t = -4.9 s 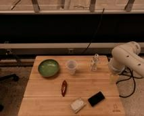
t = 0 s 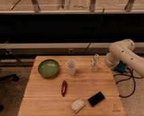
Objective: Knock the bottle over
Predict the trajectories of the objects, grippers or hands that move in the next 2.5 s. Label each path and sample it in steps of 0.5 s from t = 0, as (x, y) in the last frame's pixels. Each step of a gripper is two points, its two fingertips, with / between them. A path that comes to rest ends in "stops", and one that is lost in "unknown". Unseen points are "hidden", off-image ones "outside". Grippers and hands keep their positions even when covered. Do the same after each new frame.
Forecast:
clear plastic bottle: (94, 63) (94, 63) (94, 63) (94, 63) (94, 61) (94, 58)
robot's right gripper: (104, 70)/(103, 67) (103, 68)/(102, 65) (102, 66)/(101, 63) (99, 64)/(98, 61) (95, 62)/(94, 59) (92, 60)/(91, 58)

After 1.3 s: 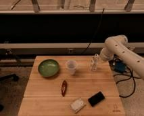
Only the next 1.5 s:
clear plastic bottle: (94, 63) (94, 62) (94, 59) (94, 57)
robot's right gripper: (100, 64)/(99, 61) (97, 63)/(96, 60) (93, 61)/(92, 58) (92, 60)/(91, 58)

